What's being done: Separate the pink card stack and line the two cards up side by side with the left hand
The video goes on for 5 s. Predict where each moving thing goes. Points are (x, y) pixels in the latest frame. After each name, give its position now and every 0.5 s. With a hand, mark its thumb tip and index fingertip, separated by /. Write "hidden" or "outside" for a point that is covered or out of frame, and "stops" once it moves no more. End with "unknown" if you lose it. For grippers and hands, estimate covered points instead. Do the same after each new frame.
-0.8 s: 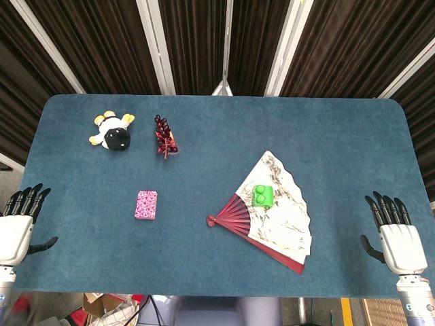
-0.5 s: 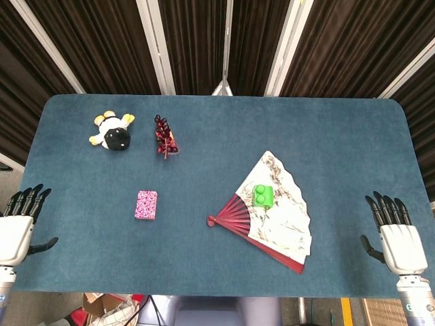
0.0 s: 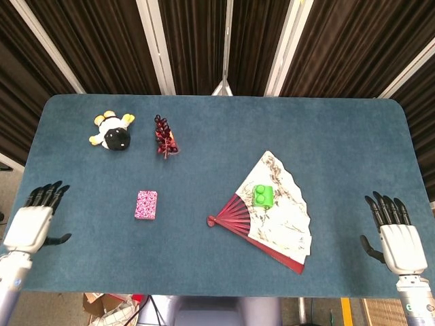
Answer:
pink patterned card: (146, 204) (146, 204) (146, 204) (147, 204) (145, 203) (130, 204) (116, 210) stops
left robot hand: (71, 234)/(69, 185) (111, 227)/(114, 187) (137, 222)/(143, 187) (141, 220)/(148, 186) (141, 219)/(148, 185) (126, 221)/(133, 187) (110, 227)/(118, 190) (121, 225)/(128, 185) (139, 222)/(146, 186) (142, 221)/(149, 188) (148, 219)/(155, 185)

